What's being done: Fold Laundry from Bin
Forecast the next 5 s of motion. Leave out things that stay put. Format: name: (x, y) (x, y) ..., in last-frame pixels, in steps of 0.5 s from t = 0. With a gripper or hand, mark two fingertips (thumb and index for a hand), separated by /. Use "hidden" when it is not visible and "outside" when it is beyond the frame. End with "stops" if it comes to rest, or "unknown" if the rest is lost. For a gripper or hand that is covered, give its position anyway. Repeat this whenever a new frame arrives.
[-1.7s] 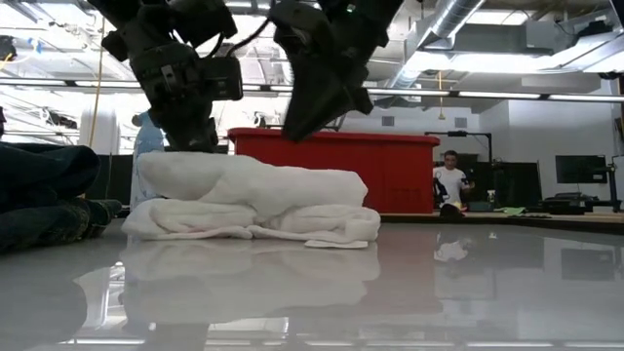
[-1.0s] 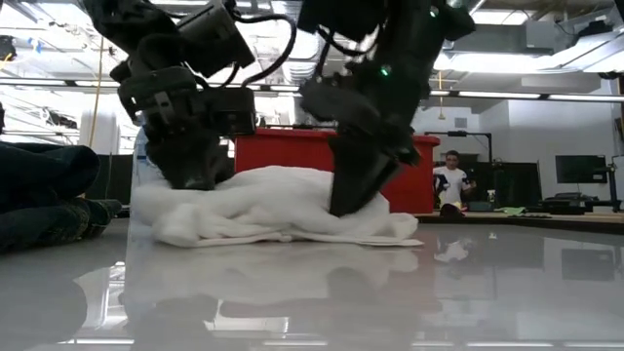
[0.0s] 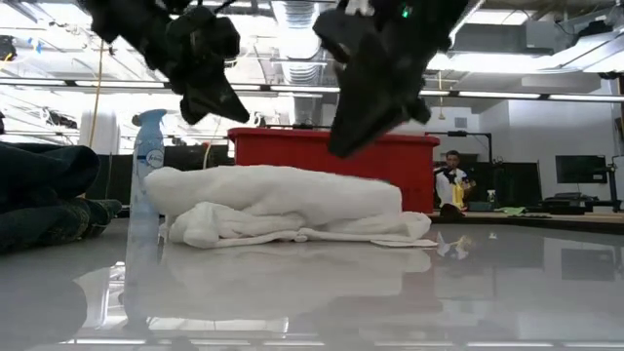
white folded towel: (285, 207) (285, 207) (290, 208) (298, 208) (302, 209) (302, 209) (303, 209) (308, 209) stops
robot's left gripper: (252, 112)/(252, 112) (244, 89)/(244, 89) (237, 110)/(237, 110) (241, 122)/(241, 122) (237, 123)/(239, 121) (218, 135)/(231, 114) (183, 169)/(209, 148) (203, 187)/(231, 165) (219, 227)/(250, 206) (210, 242)/(244, 224) (216, 242)/(235, 232)
robot's right gripper: (331, 154)/(341, 158) (258, 137)/(267, 138) (272, 238)/(278, 238) (294, 240)/(300, 240) (296, 144)/(301, 145) (359, 150)/(387, 159) (357, 171)/(394, 182) (350, 180)/(386, 195) (356, 201)/(392, 218) (363, 212)/(399, 229) (345, 235)/(374, 252)

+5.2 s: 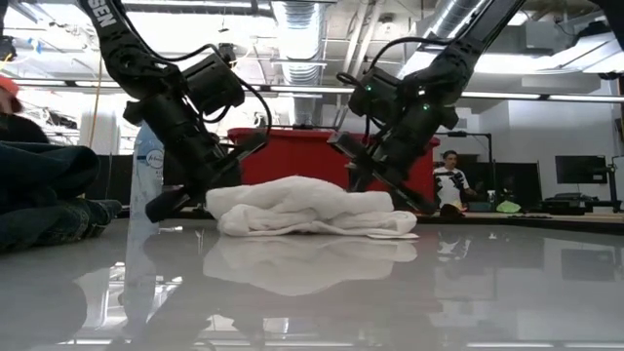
white folded towel: (308, 208) (280, 175) (253, 142) (210, 75) (130, 25) (65, 14) (36, 9) (19, 8) (23, 16) (28, 45) (29, 102)
robot's left gripper: (235, 239)/(239, 237) (246, 206)/(247, 205) (215, 152)/(216, 151) (195, 75)/(196, 74) (117, 23)/(118, 22) outside outside outside outside outside outside
robot's right gripper: (346, 236)/(364, 247) (316, 203)/(321, 208) (274, 131)/(278, 138) (243, 54)/(248, 62) outside outside outside outside outside outside outside

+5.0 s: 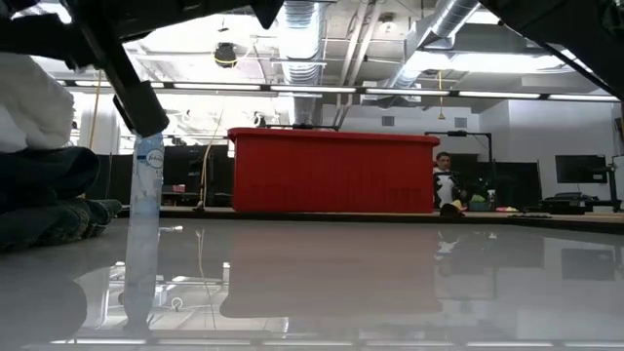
white folded towel: (29, 102) (31, 98) (32, 97) (33, 96) (33, 96) (37, 124) (37, 128) (36, 123) (34, 122) (36, 134) (39, 138)
robot's right gripper: outside outside (93, 41)/(128, 93) outside outside outside outside outside outside outside outside

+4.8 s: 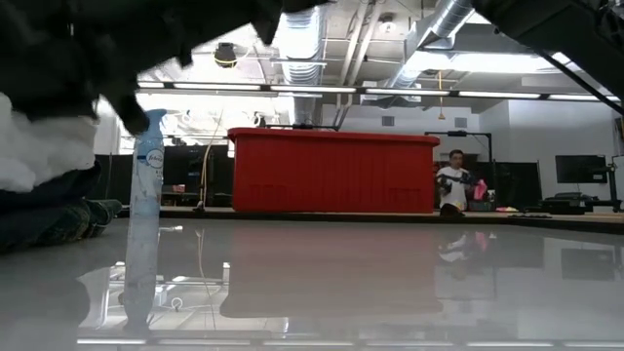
white folded towel: (39, 142) (38, 133) (38, 127) stops
robot's left gripper: outside outside outside outside outside outside outside outside (296, 16)/(303, 5) (310, 115)/(318, 107) (283, 146)/(294, 143)
robot's right gripper: outside outside (273, 25)/(276, 27) (360, 93)/(363, 93) (363, 110)/(365, 111) (355, 107)/(357, 108) (352, 104)/(354, 105) (353, 106)/(355, 107) (351, 105)/(353, 105) (381, 140)/(384, 141) (375, 163)/(378, 164)

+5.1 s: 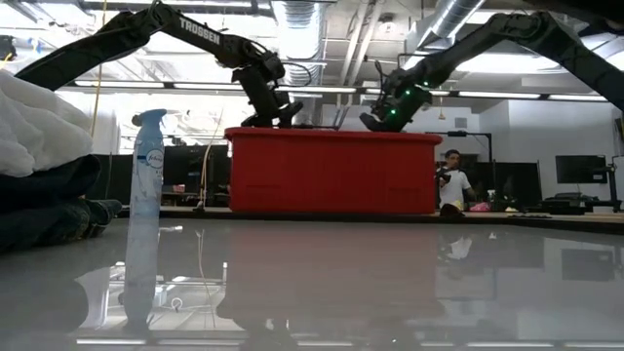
blue cloth: hidden hidden hidden hidden hidden hidden hidden hidden hidden (380, 92) (392, 20)
human hand: outside outside outside outside (519, 59)/(550, 70) (522, 105)/(550, 114) (542, 157)/(566, 163) (572, 148)/(590, 154) outside outside outside
robot's left gripper: (280, 149)/(291, 146) (271, 141)/(282, 137) (279, 106)/(290, 101) (276, 126)/(288, 123) (273, 162)/(286, 156) (262, 166)/(274, 163) (278, 145)/(291, 141) (273, 146)/(285, 143) (273, 146)/(285, 144) (282, 102)/(293, 99) (287, 23)/(293, 11)
robot's right gripper: (367, 163)/(370, 164) (345, 156)/(347, 157) (362, 124)/(368, 125) (357, 167)/(368, 168) (356, 179)/(366, 177) (357, 175)/(367, 173) (368, 211)/(378, 206) (377, 211)/(378, 210) (372, 145)/(373, 145) (374, 80)/(374, 80) (378, 2)/(378, 3)

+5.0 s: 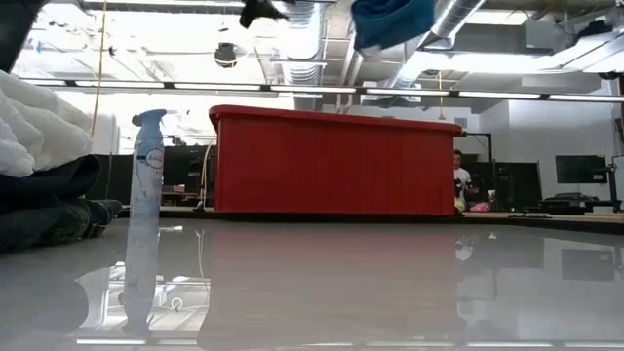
blue cloth: (392, 20) (382, 31) (392, 221) (392, 221) (392, 221) (392, 221) (392, 221) (392, 223) (398, 222) (397, 223) (391, 222)
robot's left gripper: (287, 23)/(293, 11) outside outside outside outside outside outside outside outside outside outside
robot's right gripper: (378, 2)/(378, 3) outside outside outside outside/(481, 8) (477, 100)/(445, 112) (449, 170)/(405, 169) (435, 224)/(391, 214) (453, 195)/(404, 186) (463, 224)/(412, 209) (436, 234)/(403, 219)

